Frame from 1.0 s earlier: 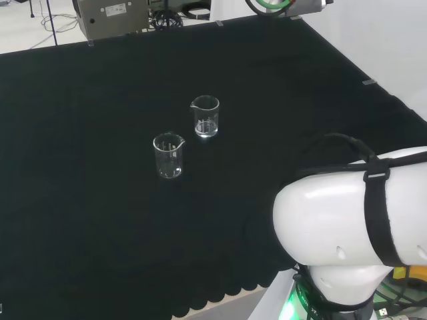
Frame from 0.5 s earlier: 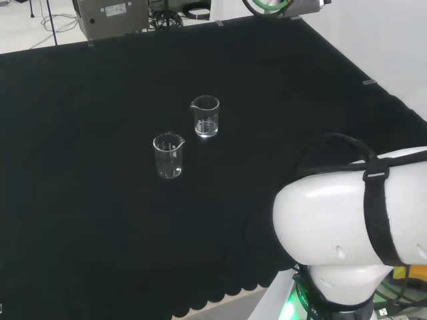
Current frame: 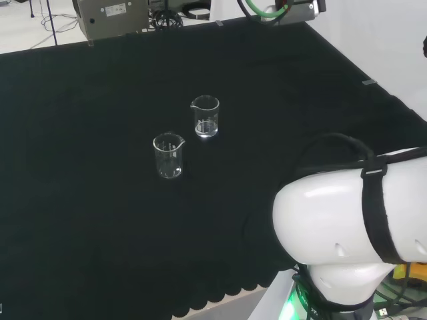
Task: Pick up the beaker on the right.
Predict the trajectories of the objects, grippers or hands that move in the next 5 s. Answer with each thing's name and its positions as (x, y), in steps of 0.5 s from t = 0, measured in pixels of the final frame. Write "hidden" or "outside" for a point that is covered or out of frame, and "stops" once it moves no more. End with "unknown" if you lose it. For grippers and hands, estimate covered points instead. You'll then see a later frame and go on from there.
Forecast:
robot's hand: outside outside (239, 10) (238, 43) (241, 71) (240, 72) (231, 90) (226, 93) (225, 100) (218, 105) (213, 109)

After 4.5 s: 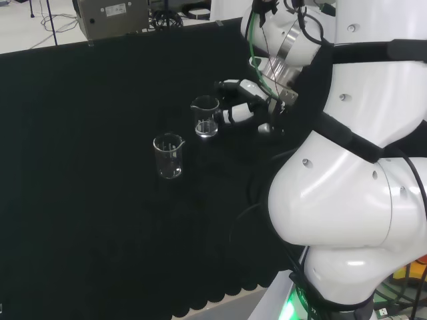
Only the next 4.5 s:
clear glass beaker with liquid: (206, 117) (206, 117) (206, 117) (206, 117) (206, 117) (207, 117) (207, 115) (211, 109) (217, 103) (222, 105)
robot's hand: (218, 105) (213, 109) (206, 111) (200, 111) (200, 112) (199, 112) (200, 112) (202, 105) (211, 100) (213, 103)

